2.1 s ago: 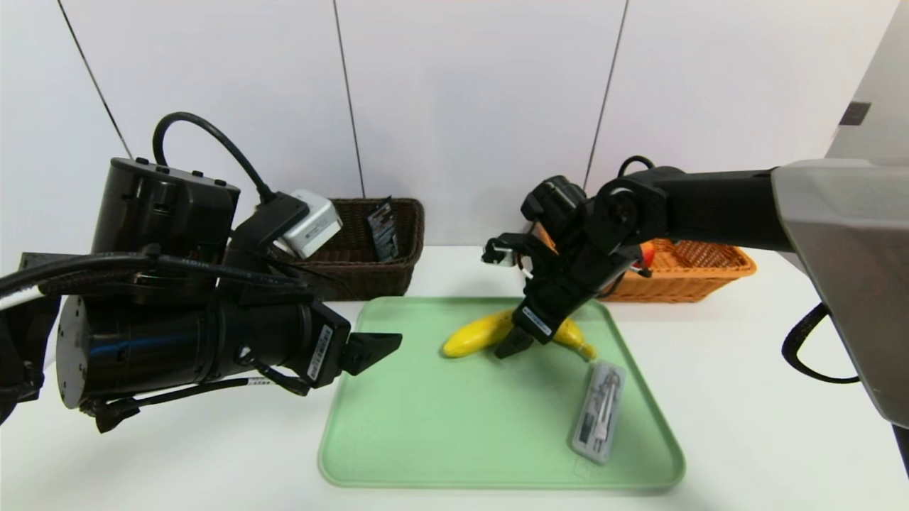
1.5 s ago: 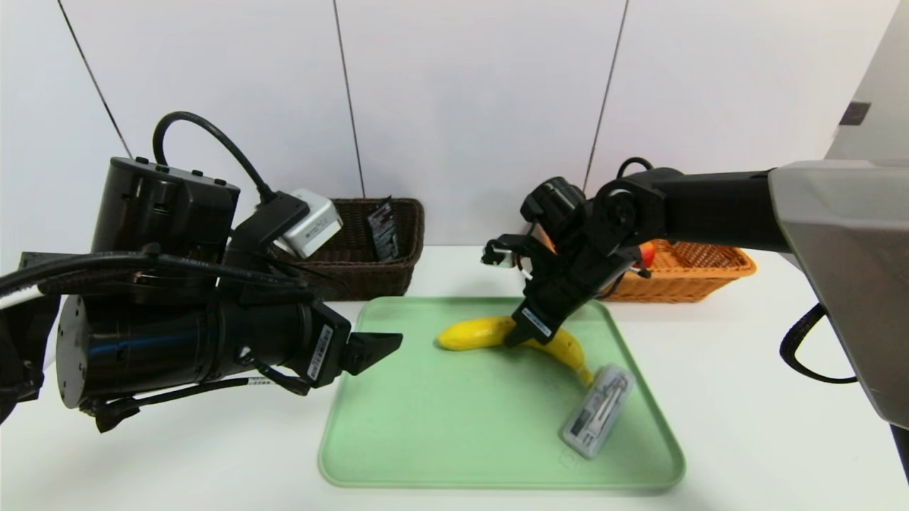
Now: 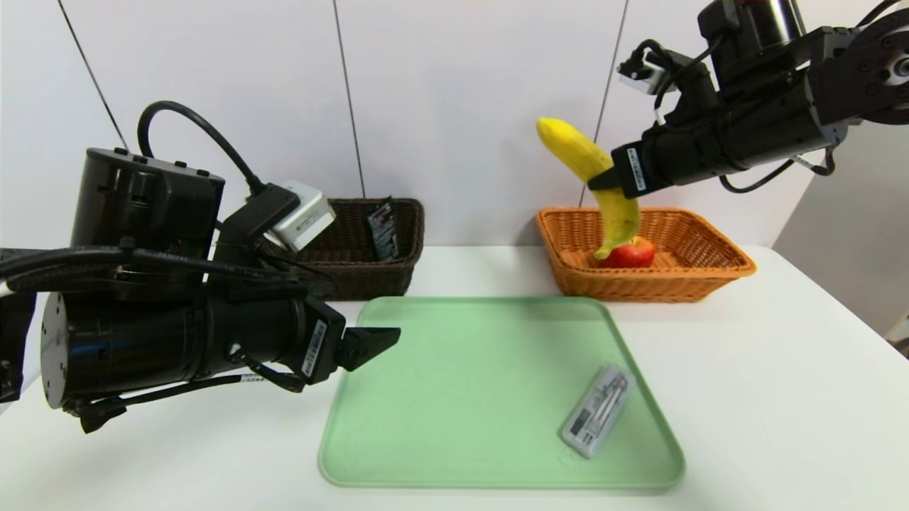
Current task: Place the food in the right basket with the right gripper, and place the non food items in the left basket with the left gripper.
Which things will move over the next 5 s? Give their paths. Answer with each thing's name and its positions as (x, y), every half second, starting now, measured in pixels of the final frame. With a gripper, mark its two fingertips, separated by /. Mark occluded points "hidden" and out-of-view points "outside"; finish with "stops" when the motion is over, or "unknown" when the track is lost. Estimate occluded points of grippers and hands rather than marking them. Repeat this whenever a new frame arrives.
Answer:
yellow banana: (596, 182) (618, 182) (640, 182) (653, 186) (648, 200) (642, 215) (633, 232) (625, 250) stops
left gripper: (401, 332)/(395, 328) (401, 334)/(395, 329) (401, 335)/(395, 331) (401, 336)/(396, 332) (403, 336)/(398, 332) (406, 333)/(401, 329) (411, 322)/(406, 318) (416, 312)/(410, 307) (453, 309)/(447, 305) (505, 312)/(500, 307) (581, 350)/(562, 342)
right gripper: (588, 186)/(601, 165) (610, 185)/(623, 166) (633, 185)/(644, 167) (647, 189)/(658, 172) (645, 204)/(655, 186) (642, 210)/(653, 193) (640, 198)/(653, 185) (637, 186)/(653, 176) (682, 221)/(694, 213) (751, 279)/(755, 271) (785, 316)/(784, 307)

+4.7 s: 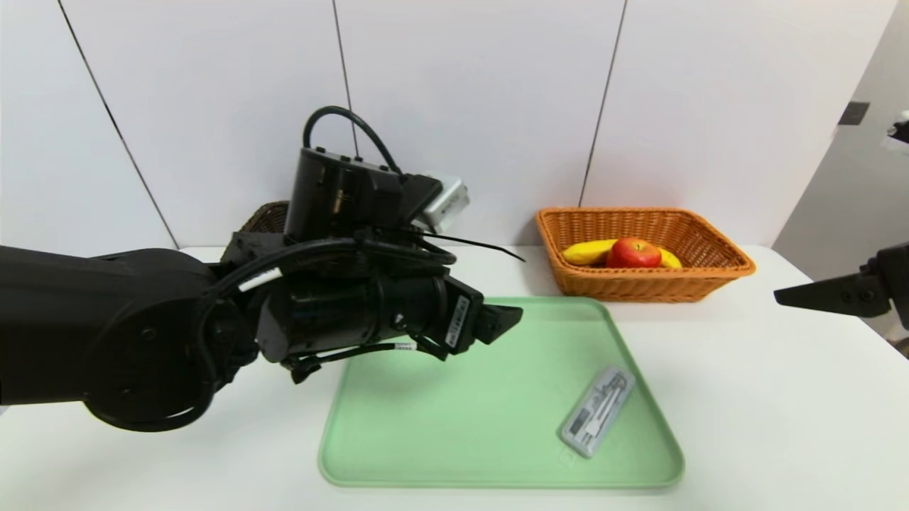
grey plastic compass case: (596, 410) (596, 410) (596, 410) (596, 410) (596, 410) (596, 410) (596, 407) (546, 339) (473, 263) (386, 225) (329, 204)
left gripper: (523, 312)/(517, 308) (605, 367)/(579, 357) (625, 401)/(567, 385) (625, 420)/(563, 402) (621, 427)/(562, 409) (614, 428)/(570, 413) (609, 425)/(571, 410) (558, 356)/(522, 342) (484, 278)/(450, 264) (393, 242)/(365, 220) (333, 221)/(309, 196)
right gripper: (774, 298)/(775, 291) (789, 324)/(787, 315) (785, 338)/(783, 328) (783, 346)/(780, 335) (781, 349)/(777, 337) (780, 349)/(777, 338) (780, 349)/(777, 338) (780, 348)/(777, 337) (780, 349)/(777, 338) (782, 354)/(778, 343) (782, 358)/(778, 348)

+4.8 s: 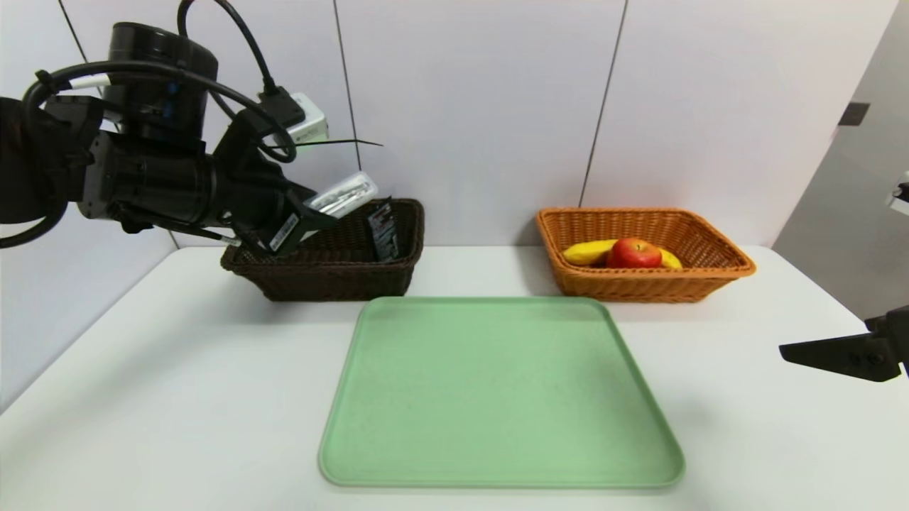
grey plastic compass case: (334, 203) (322, 205) (312, 209) (321, 230) (322, 261) stops
left gripper: (338, 220)/(314, 194) (325, 222)/(302, 198) (315, 225)/(294, 202) (323, 235)/(300, 211) (321, 220)/(292, 193) (312, 198)/(298, 189) (246, 266)/(239, 258) (148, 392)/(144, 383) outside outside outside
right gripper: (783, 356)/(778, 346) (780, 362)/(777, 351) (778, 367)/(775, 355) (778, 370)/(774, 359) (779, 370)/(776, 359) (798, 375)/(794, 363) outside outside outside outside outside

